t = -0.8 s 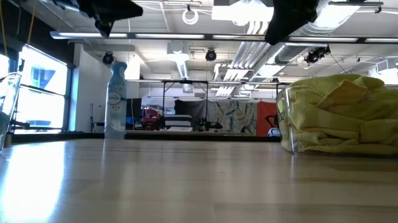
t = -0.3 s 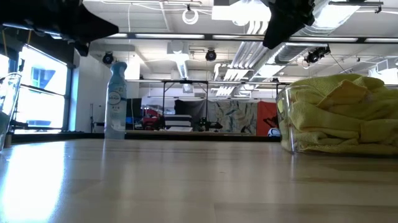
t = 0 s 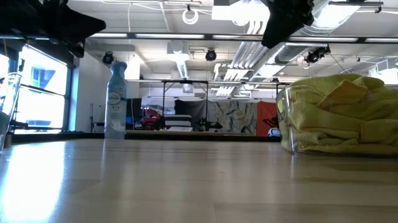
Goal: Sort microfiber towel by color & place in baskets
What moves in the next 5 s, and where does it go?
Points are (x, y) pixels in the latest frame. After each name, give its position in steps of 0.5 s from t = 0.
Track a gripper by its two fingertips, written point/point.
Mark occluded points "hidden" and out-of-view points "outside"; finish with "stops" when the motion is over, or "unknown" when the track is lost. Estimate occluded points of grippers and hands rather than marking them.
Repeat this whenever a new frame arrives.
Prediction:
robot's left gripper: (106, 26)/(106, 26) (99, 28)/(99, 28) (102, 49)/(102, 49) (97, 47)/(97, 47) stops
robot's right gripper: (264, 46)/(269, 48) (258, 47)/(265, 50) (258, 48)/(265, 51) (260, 49)/(265, 52) (272, 79)/(272, 80) (291, 53)/(291, 53) (320, 40)/(320, 40) (330, 31)/(330, 31) (325, 48)/(325, 48) stops

